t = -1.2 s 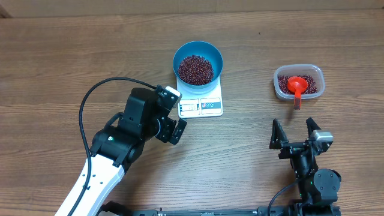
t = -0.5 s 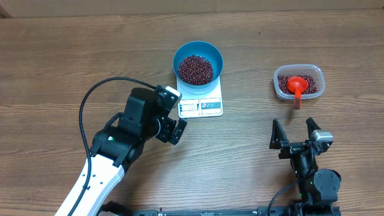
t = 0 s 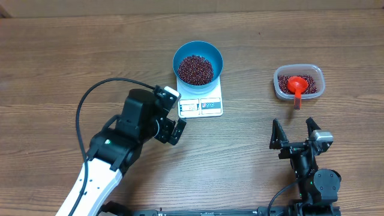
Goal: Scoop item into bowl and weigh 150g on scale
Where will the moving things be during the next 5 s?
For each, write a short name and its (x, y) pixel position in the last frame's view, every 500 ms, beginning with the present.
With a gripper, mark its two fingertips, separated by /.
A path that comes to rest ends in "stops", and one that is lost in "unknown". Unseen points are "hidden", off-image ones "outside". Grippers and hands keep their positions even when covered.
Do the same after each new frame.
robot's left gripper: (156, 104)/(184, 120) (115, 92)/(150, 102) (113, 113)/(148, 123) (113, 119)/(147, 128) (115, 123)/(147, 131) stops

